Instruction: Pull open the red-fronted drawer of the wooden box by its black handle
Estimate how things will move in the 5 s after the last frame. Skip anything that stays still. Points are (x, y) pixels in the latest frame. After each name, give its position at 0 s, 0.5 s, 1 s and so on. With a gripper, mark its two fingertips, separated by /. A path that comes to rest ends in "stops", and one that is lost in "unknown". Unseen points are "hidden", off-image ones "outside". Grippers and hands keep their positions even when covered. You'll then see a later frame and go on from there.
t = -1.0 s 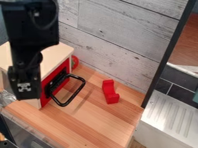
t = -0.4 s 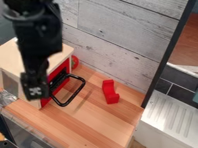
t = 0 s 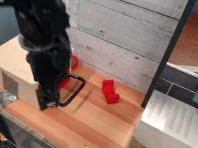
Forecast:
red-fronted wooden drawer with black handle: (38, 75) (38, 75) (38, 75) (38, 75) (38, 75) (38, 75) (38, 75) (42, 76) (48, 79) (55, 82) (59, 84)
orange toy carrot with green top: hidden hidden hidden hidden hidden hidden hidden hidden hidden (52, 81) (57, 83)
blue cloth: hidden hidden hidden hidden hidden hidden hidden hidden hidden (53, 73) (58, 76)
black robot gripper: (51, 87)/(49, 108) (57, 86)/(60, 106) (62, 85)/(71, 105) (66, 85)/(80, 105) (66, 89)/(79, 107) (64, 92)/(76, 109) (68, 96)/(74, 105) (75, 100)/(79, 105) (82, 102)/(87, 107) (90, 105)/(95, 109) (95, 108)/(100, 112)

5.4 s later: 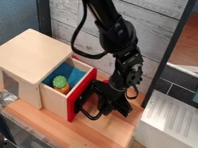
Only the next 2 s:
red-fronted wooden drawer with black handle: (63, 87) (71, 90) (75, 91) stops
orange toy carrot with green top: (62, 86) (69, 89) (74, 91) stops
blue cloth: (62, 78) (69, 81) (73, 82) stops
black robot gripper: (100, 111)/(105, 115) (108, 114)/(114, 119) (114, 114)/(119, 119) (115, 116)/(120, 120) (114, 116)/(123, 121)

